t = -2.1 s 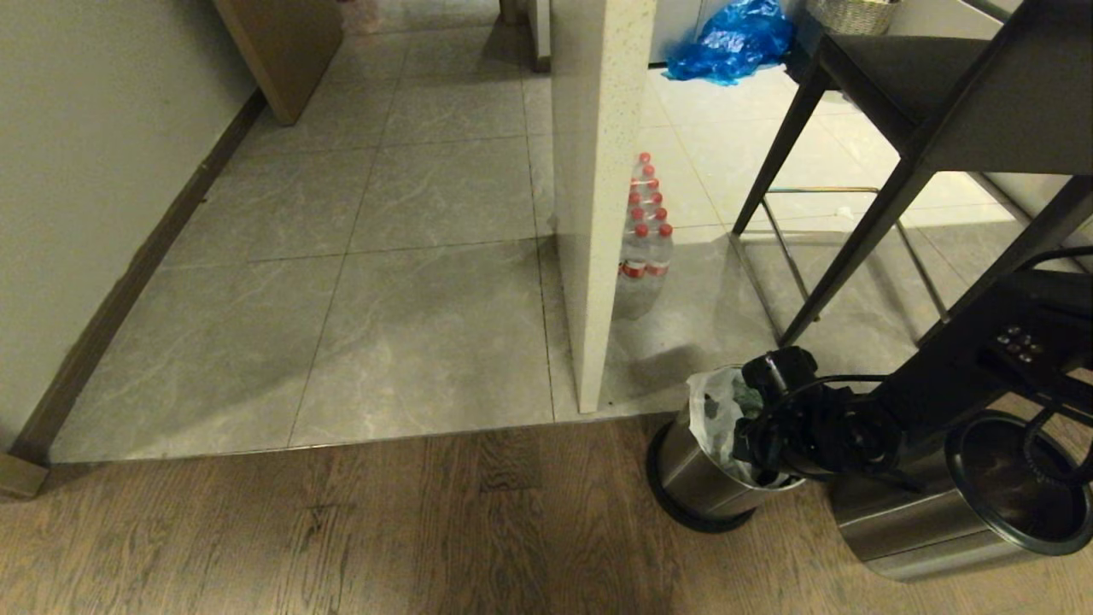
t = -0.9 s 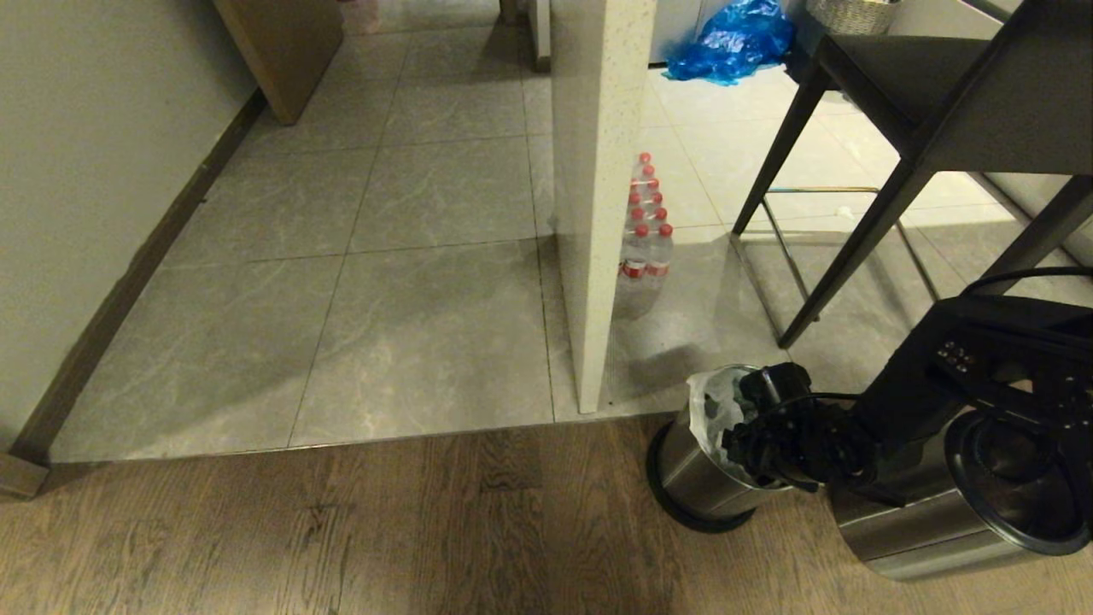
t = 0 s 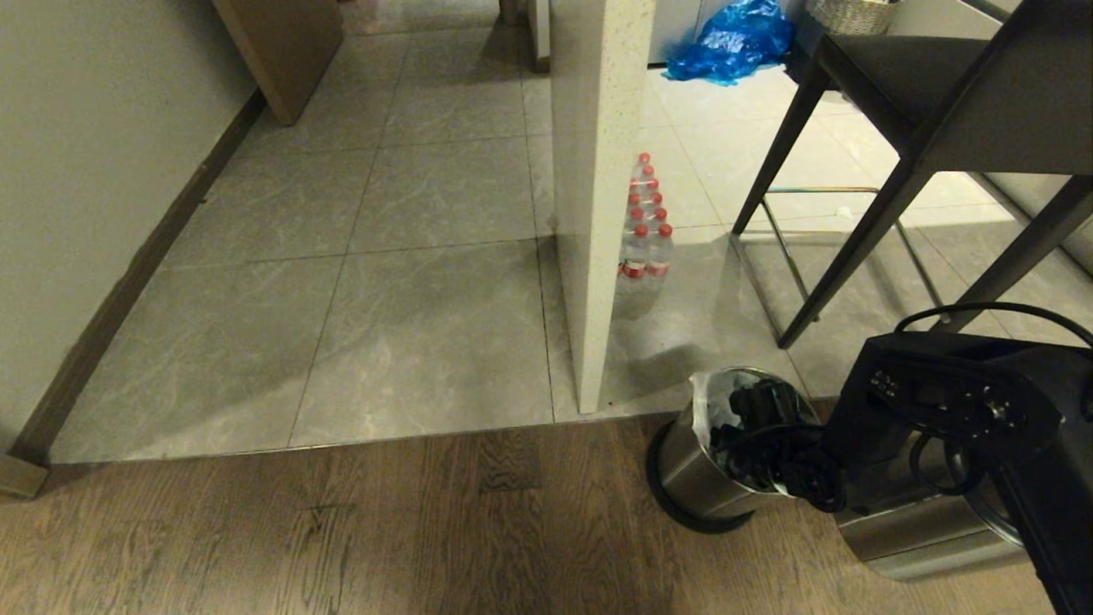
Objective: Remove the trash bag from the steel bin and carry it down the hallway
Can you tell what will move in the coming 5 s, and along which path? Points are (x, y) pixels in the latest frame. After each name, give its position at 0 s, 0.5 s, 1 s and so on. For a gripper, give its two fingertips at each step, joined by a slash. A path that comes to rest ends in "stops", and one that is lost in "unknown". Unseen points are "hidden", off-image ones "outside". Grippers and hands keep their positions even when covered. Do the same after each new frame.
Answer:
white plastic trash bag with green print: (748, 432) (748, 437) (750, 439) (754, 433) (769, 410) (801, 371) (857, 342) (918, 394) (975, 468) (1004, 520) (1008, 546)
robot's right gripper: (712, 440)/(773, 464) (720, 446)/(766, 465) (744, 455)/(745, 456) (759, 443)/(761, 444) (793, 407)/(795, 408) (823, 363)/(825, 364) (874, 327)/(876, 328) (977, 407)/(980, 407) outside outside outside

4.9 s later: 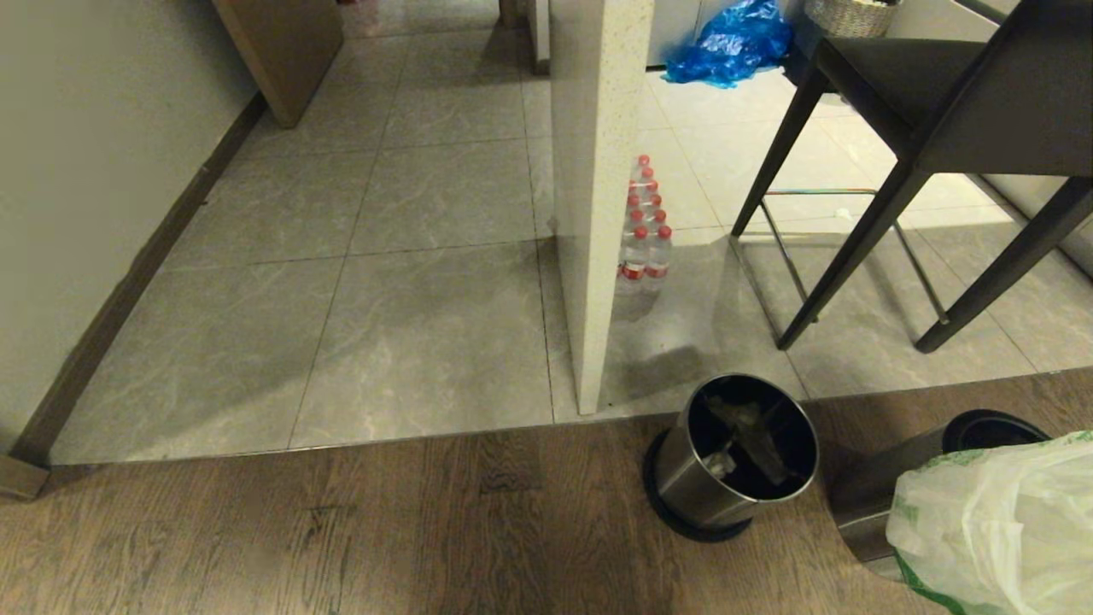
white plastic trash bag with green print: (1011, 540) (998, 564) (988, 557) stops

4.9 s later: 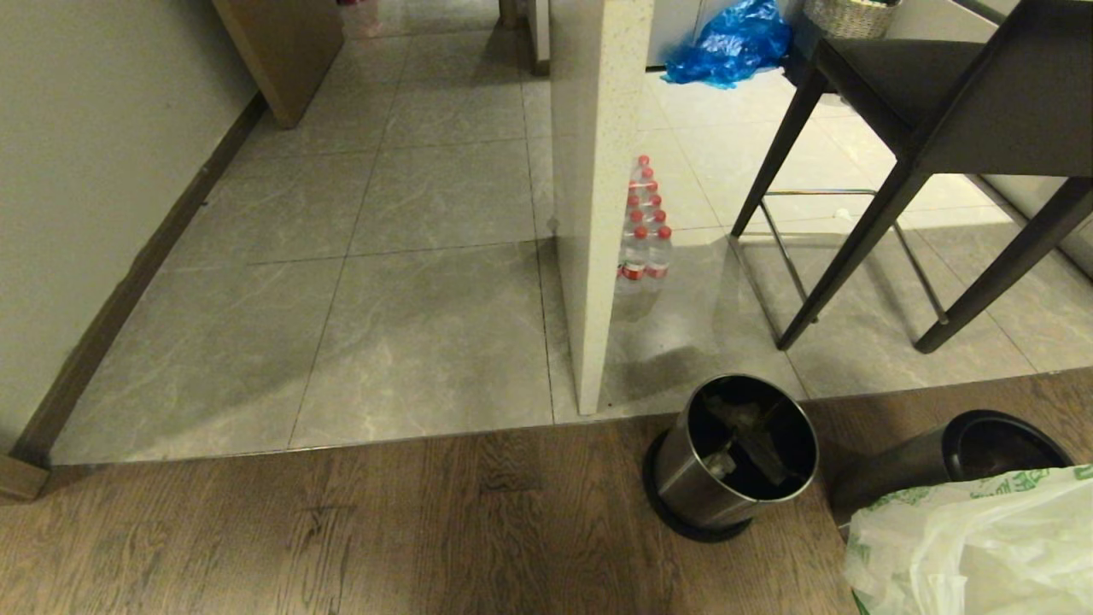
open steel bin with black base: (731, 458) (731, 458) (731, 458) (734, 457) (738, 457) (743, 456) (782, 456) (838, 456) (893, 454) (933, 452) (966, 462)

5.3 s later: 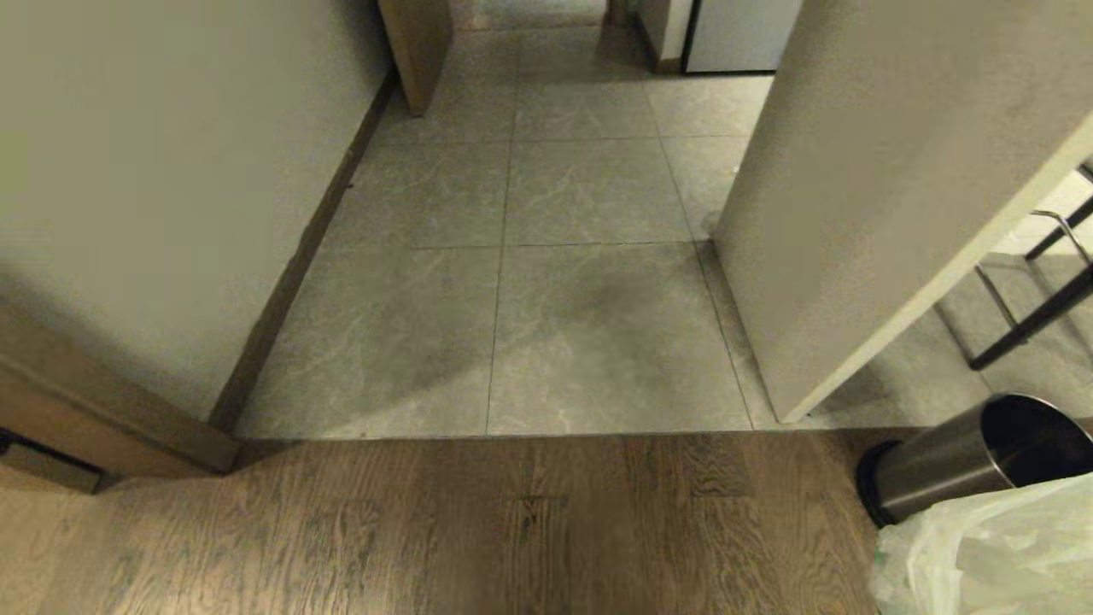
white plastic trash bag with green print: (997, 559) (977, 554) (972, 553) (985, 557) stops
open steel bin with black base: (984, 472) hidden (1043, 516) (1022, 499) hidden hidden hidden hidden hidden hidden hidden

